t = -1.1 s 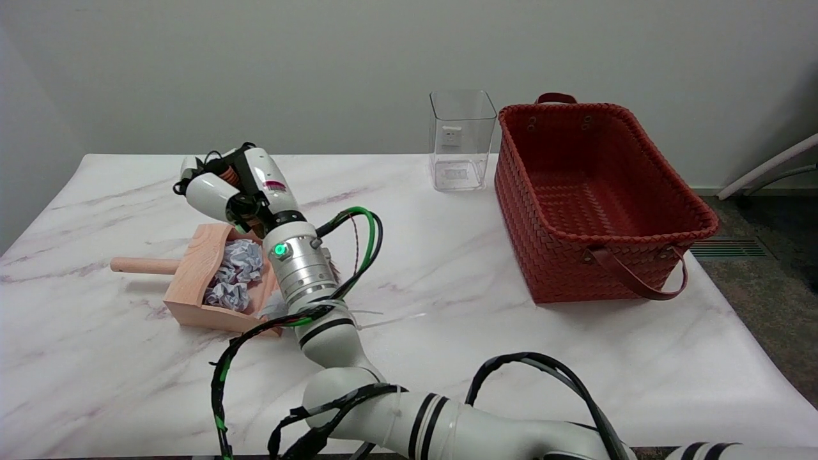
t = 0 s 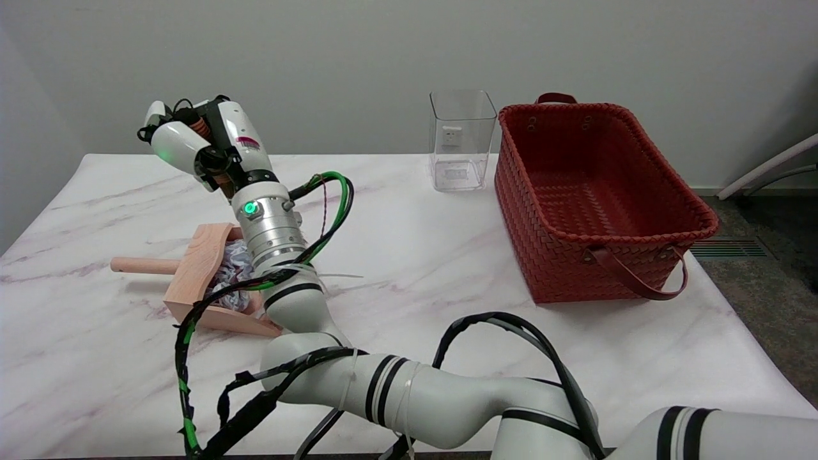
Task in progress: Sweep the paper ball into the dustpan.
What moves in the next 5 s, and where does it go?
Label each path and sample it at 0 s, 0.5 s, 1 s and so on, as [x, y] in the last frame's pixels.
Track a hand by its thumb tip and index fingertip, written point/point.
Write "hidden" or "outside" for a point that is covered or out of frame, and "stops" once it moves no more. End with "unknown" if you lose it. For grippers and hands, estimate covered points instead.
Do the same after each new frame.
small brown straw broom: [243, 215] [283, 218] [313, 226] [300, 250] [270, 263] [243, 268] [232, 265] [239, 246] [264, 220] [305, 192] [336, 189]
crumpled paper ball: hidden hidden [282, 307] [277, 306] hidden hidden [260, 305] stops
crumpled paper ball: [244, 261] [244, 261] [244, 261] [244, 261] [242, 261] hidden hidden [249, 257] hidden hidden [322, 257]
white five-fingered robot hand: [148, 130]/[159, 127] [187, 148]/[197, 141] [216, 169]/[227, 161] [201, 191]/[211, 186] [180, 181]/[190, 180] [180, 160]/[186, 174] [192, 143]/[195, 167] [216, 121]/[216, 146] [260, 95]/[253, 119] [314, 71]/[300, 94] [344, 72]/[332, 97]

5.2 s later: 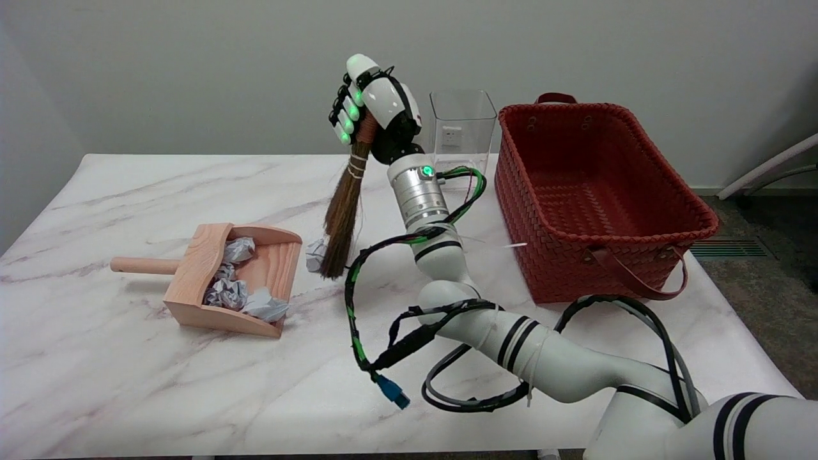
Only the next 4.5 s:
small brown straw broom: [349, 188] [368, 195] [350, 224] [316, 235] [295, 236] [281, 228] [292, 228] [324, 221] [362, 203] [404, 179]
crumpled paper ball: [322, 257] [322, 257] [322, 257] [297, 265] [276, 267] [256, 264] [251, 264] [254, 268] stops
white five-fingered robot hand: [357, 73]/[345, 98] [339, 100]/[339, 121] [312, 123]/[313, 146] [281, 126]/[280, 150] [264, 121]/[261, 146] [256, 110]/[252, 135] [268, 111]/[265, 135] [303, 108]/[300, 132] [352, 90]/[345, 114] [409, 63]/[396, 87]

